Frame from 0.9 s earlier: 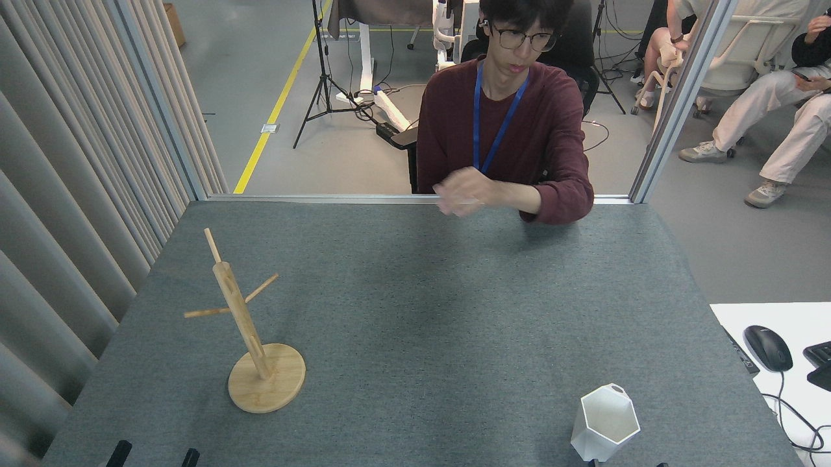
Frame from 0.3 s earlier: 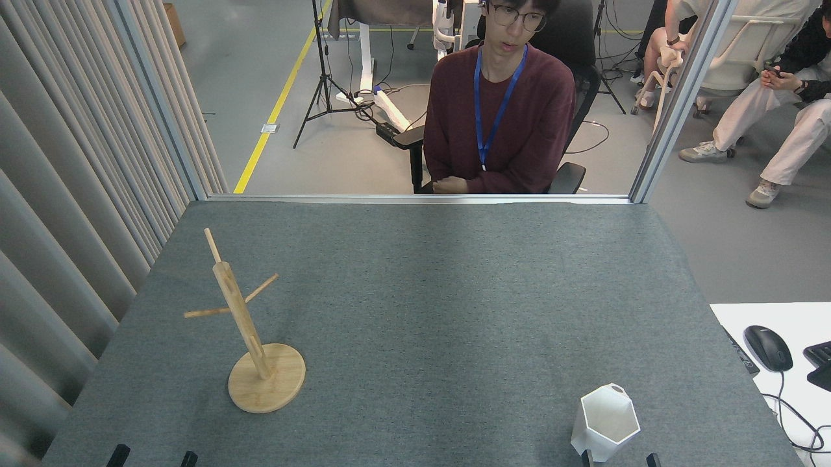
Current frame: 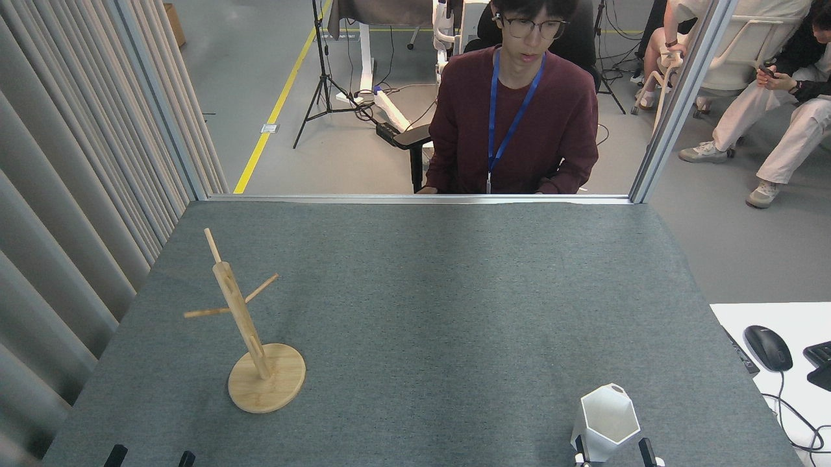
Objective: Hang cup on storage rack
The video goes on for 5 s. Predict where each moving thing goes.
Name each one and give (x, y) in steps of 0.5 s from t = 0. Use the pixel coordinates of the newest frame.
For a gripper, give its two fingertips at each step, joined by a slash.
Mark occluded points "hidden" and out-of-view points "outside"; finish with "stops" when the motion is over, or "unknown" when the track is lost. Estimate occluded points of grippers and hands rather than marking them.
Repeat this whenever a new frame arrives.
white hexagonal cup: (605, 423) (605, 423) (608, 420) (553, 347) (459, 347) (388, 385) (368, 411) (361, 410) (348, 406) (314, 404) (211, 386)
robot's left gripper: (125, 442)/(188, 448) (125, 443)/(188, 448) (123, 440)/(186, 445) (273, 388)/(327, 417) (357, 396)/(407, 436) (358, 390)/(408, 430) (358, 388)/(408, 428) (383, 393)/(390, 399) (382, 389)/(390, 396) (363, 392)/(370, 397) (200, 371)/(210, 374)
robot's right gripper: (638, 437)/(580, 436) (636, 426)/(579, 427) (617, 412)/(587, 412) (595, 316)/(563, 316) (453, 341)/(420, 353) (399, 376)/(366, 393) (380, 400)/(346, 421) (393, 405)/(330, 444) (405, 380)/(336, 416) (592, 383)/(532, 376) (612, 445)/(550, 442)

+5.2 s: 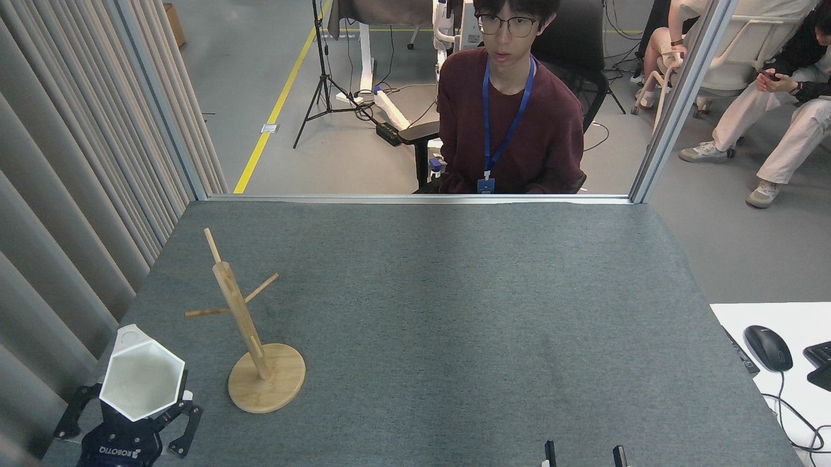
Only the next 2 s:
white hexagonal cup: (143, 374) (176, 352) (192, 343) (214, 337) (221, 347)
robot's left gripper: (157, 352)/(168, 354) (185, 334)/(194, 337) (197, 325)/(207, 328) (193, 319)/(248, 343) (173, 363)/(230, 382)

